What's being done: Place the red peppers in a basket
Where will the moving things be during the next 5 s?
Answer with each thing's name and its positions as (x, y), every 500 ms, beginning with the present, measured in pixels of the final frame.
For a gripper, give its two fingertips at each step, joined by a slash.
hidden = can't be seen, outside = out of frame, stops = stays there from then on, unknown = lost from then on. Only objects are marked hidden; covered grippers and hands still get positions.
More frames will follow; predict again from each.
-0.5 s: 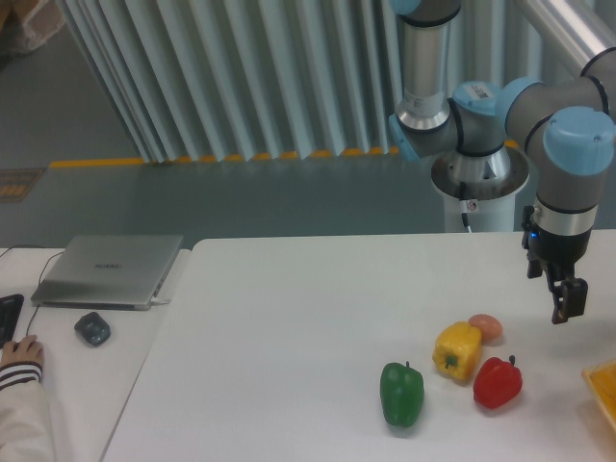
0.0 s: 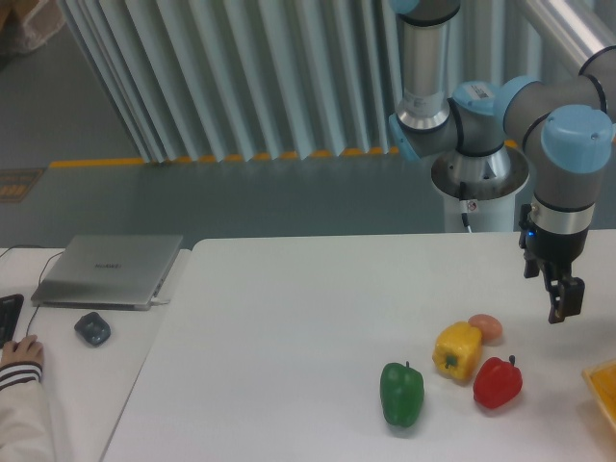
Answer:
red bell pepper: (498, 383) (498, 383) (498, 383) (498, 383) (498, 383) (498, 383) (498, 383) (501, 387) (508, 392) (523, 384) (572, 372)
gripper: (556, 320)/(532, 278) (540, 332)/(512, 293) (535, 338)/(502, 301) (526, 344)/(483, 310) (529, 370)/(484, 338) (541, 389)/(495, 356) (534, 393)/(490, 359) (533, 399)/(489, 365) (522, 392)/(504, 378) (524, 381)/(512, 372) (575, 368)/(562, 359)

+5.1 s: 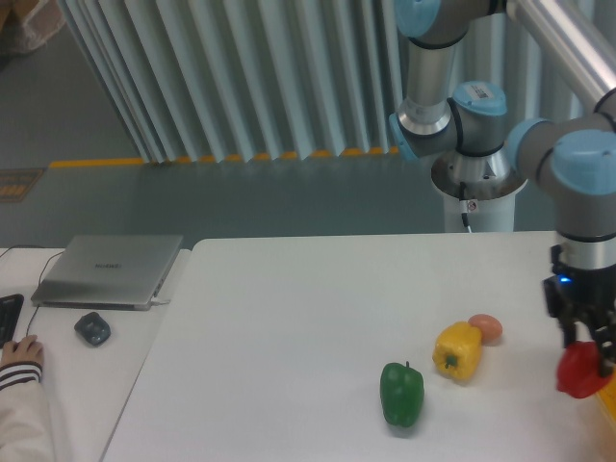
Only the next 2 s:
gripper: (588, 369)/(575, 359) outside outside outside (596, 359)/(554, 319)

